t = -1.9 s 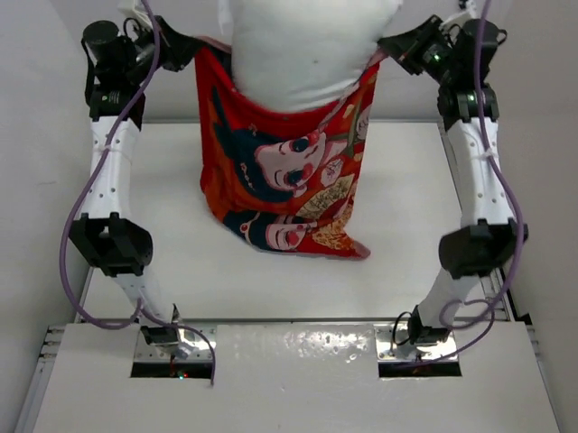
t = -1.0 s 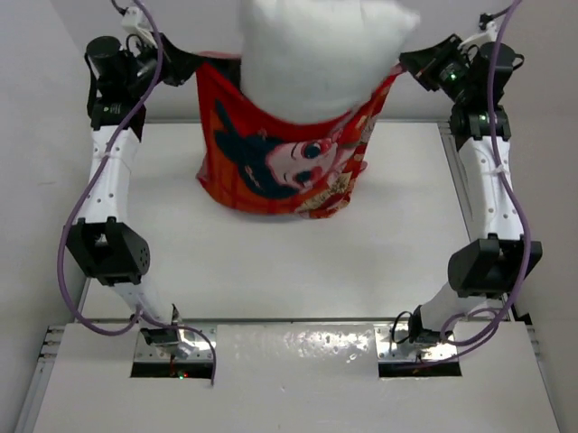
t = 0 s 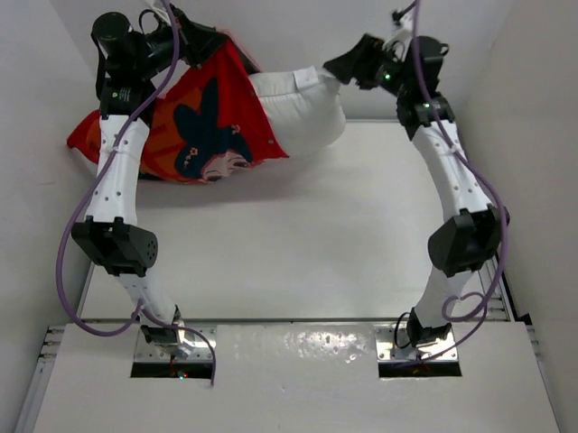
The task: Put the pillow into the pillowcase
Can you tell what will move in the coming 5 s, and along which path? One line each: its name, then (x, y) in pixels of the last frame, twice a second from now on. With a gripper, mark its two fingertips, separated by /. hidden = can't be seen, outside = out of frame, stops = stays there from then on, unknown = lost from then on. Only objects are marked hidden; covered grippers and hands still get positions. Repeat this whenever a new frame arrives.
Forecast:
white pillow: (257, 122) (257, 133) (248, 128) (259, 116) (256, 106) (255, 124) (257, 96) (249, 77) (263, 77) (255, 72) (266, 86)
red patterned pillowcase: (185, 126) (183, 131) (185, 129) (201, 123) (219, 113) (194, 132) (200, 117) (215, 116) (221, 122) (220, 126) (226, 131)
robot's left gripper: (222, 32)/(224, 33) (229, 41)/(231, 42) (257, 41)/(259, 42) (297, 37)/(298, 39) (301, 7)/(302, 9) (258, 3)/(260, 4) outside outside outside outside outside
robot's right gripper: (329, 62)/(347, 65) (342, 116)/(360, 116) (306, 120)/(321, 115) (274, 81)/(274, 81) (279, 54)/(279, 54) (307, 90)/(331, 85) (363, 129)/(369, 129) (298, 126)/(308, 122) (292, 109)/(301, 104) (288, 97)/(288, 96) (323, 51)/(324, 51)

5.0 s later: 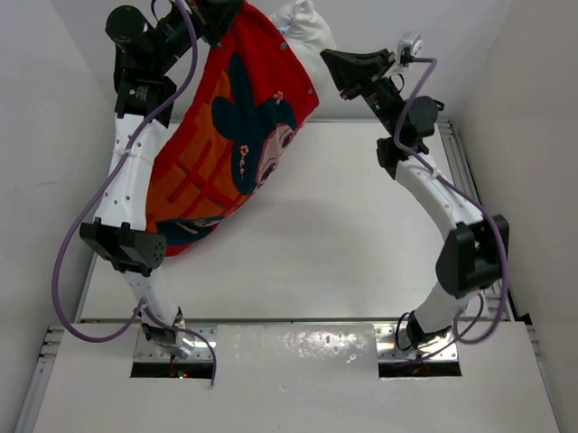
white pillow: (266, 86) (266, 99) (266, 113) (272, 122) (310, 100) (296, 138) (255, 188) (264, 179) (280, 160) (281, 153) (243, 199)
red patterned pillowcase: (226, 131) (216, 136) (205, 141) (208, 143) (271, 135) (220, 161) (181, 179) (190, 173) (208, 162) (214, 156) (179, 194)
robot's left gripper: outside (267, 8)/(269, 10) (268, 12)/(270, 14) (272, 39)/(273, 41) (318, 27)/(319, 29) (230, 84)/(231, 86) (216, 176)/(216, 179) (234, 164)/(238, 191) (222, 118)/(242, 150) (221, 23)/(245, 58) (227, 95)/(231, 98)
robot's right gripper: (323, 51)/(323, 51) (303, 92)/(318, 79) (283, 99)/(286, 95) (287, 107)/(288, 107) (358, 65)/(359, 64) (243, 182)/(249, 156) (299, 142)/(310, 122) (289, 180)/(300, 165) (310, 144)/(311, 143) (309, 112)/(310, 111) (300, 161)/(301, 161)

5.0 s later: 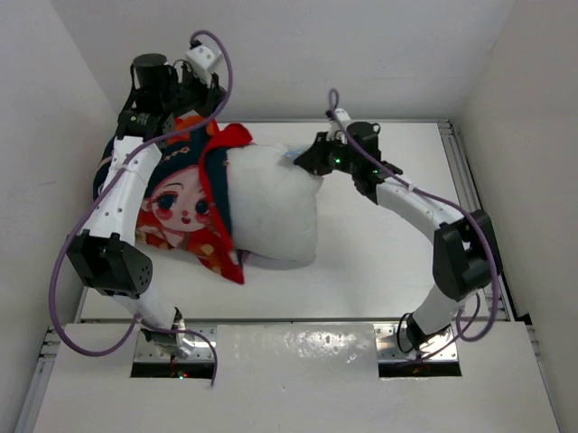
white pillow: (242, 198) (257, 212) (255, 214) (245, 208) (262, 170) (263, 155) (277, 154) (293, 155) (298, 165) (295, 171) (294, 173)
red patterned pillowcase: (179, 194) (188, 200) (188, 200) (186, 189) (209, 169) (209, 162) (218, 158) (232, 158) (233, 161) (229, 165) (229, 166)
robot's left gripper: (226, 90)/(230, 93) (243, 137)/(262, 157) (243, 160)/(265, 176) (259, 161)/(260, 162) (302, 114)/(303, 116) (308, 74)/(309, 75) (286, 55)/(288, 57) (290, 56)/(291, 58) (299, 77)/(300, 79) (299, 81)/(300, 83) (297, 86)/(298, 88)
robot's right gripper: (295, 161)/(296, 161) (317, 170)/(338, 182) (330, 198)/(354, 204) (289, 205)/(300, 208) (268, 115)/(268, 115) (267, 114)/(269, 114) (321, 102)/(346, 90) (306, 83)/(331, 67) (318, 95)/(343, 71) (308, 111)/(322, 94) (299, 92)/(317, 75)

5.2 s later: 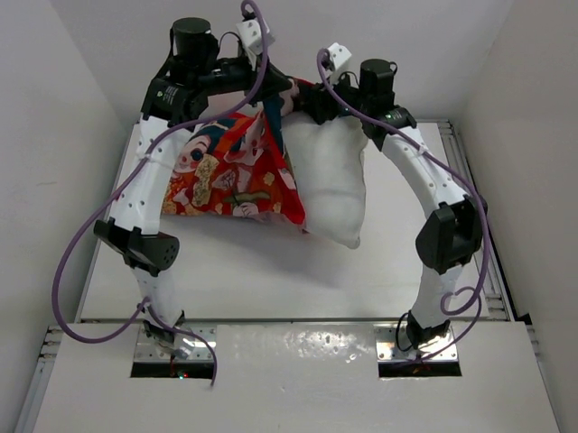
white pillow: (294, 173) (314, 164) (325, 147) (324, 141) (324, 137) (314, 157) (299, 221) (296, 228) (296, 229) (297, 204) (302, 113)
red patterned pillowcase: (230, 165) (248, 158) (260, 153) (259, 142) (258, 129) (267, 120) (269, 161) (269, 161) (269, 161) (273, 145) (289, 107)
robot's left gripper: (291, 82)/(292, 84) (262, 81)/(269, 92) (278, 103)/(289, 139) (305, 147)/(320, 174) (306, 144)/(307, 145) (229, 49)/(230, 50) (226, 156)/(232, 170) (237, 239)/(238, 269) (243, 241)/(249, 272) (241, 245)/(241, 248) (185, 82)/(188, 84)
robot's right gripper: (305, 104)/(318, 93) (327, 85)/(327, 85) (319, 25)/(320, 25) (322, 13)/(323, 13) (334, 35)/(335, 35) (380, 67)/(381, 67) (330, 186)/(331, 186) (336, 196)/(337, 196) (340, 201)/(341, 201) (344, 202)/(345, 202) (376, 96)/(377, 96)

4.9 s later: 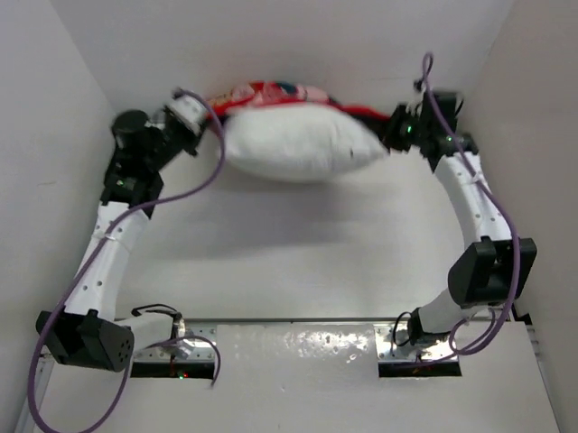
white pillow: (298, 137) (311, 46) (310, 52) (309, 46) (286, 73) (304, 33) (288, 56) (276, 127) (291, 254) stops
red patterned pillowcase: (284, 104) (300, 117) (315, 98) (333, 90) (281, 131) (313, 99) (289, 117) (293, 116) (276, 188) (280, 191) (280, 191)
robot's left gripper: (206, 116)/(208, 119) (175, 9)/(180, 12) (187, 36)/(190, 38) (174, 25)/(176, 28) (184, 40)/(186, 41) outside (186, 16)/(188, 17) (177, 92)/(183, 98) (189, 190)/(204, 224) (242, 213)/(250, 237) (233, 206)/(244, 231)
robot's right gripper: (372, 138)/(373, 139) (420, 18)/(420, 18) (374, 61)/(374, 62) outside (370, 46)/(371, 46) outside (375, 23)/(376, 23) (344, 115)/(345, 115) (347, 222)/(371, 222) (395, 197)/(398, 197) (373, 221)/(397, 228)

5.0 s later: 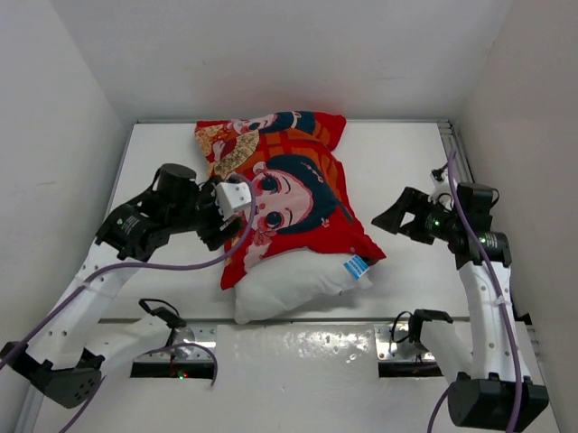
white pillow: (292, 255) (292, 255) (288, 252) (281, 224) (279, 216) (279, 216) (272, 207) (265, 181) (247, 182) (245, 197) (248, 206)
red patterned pillowcase: (280, 191) (280, 191) (278, 189) (260, 170) (256, 164) (256, 164) (254, 158) (253, 161) (222, 174) (217, 184) (220, 190)
robot's left gripper: (230, 209)/(240, 234) (286, 213)/(293, 240) (299, 233)/(300, 234) (290, 196)/(297, 207) (290, 193)/(300, 212) (291, 198)/(301, 220) (290, 206)/(291, 207) (306, 155)/(307, 157) (310, 162)/(311, 164) (282, 180)/(289, 193) (274, 190)/(276, 193)
robot's right gripper: (373, 221)/(397, 228) (360, 265)/(382, 271) (340, 282)/(344, 284) (326, 211)/(334, 218) (349, 223)/(370, 231) (322, 237)/(341, 244) (308, 226)/(309, 226) (289, 150)/(289, 150) (283, 148)/(284, 149) (301, 189)/(318, 196) (337, 216)/(338, 217)

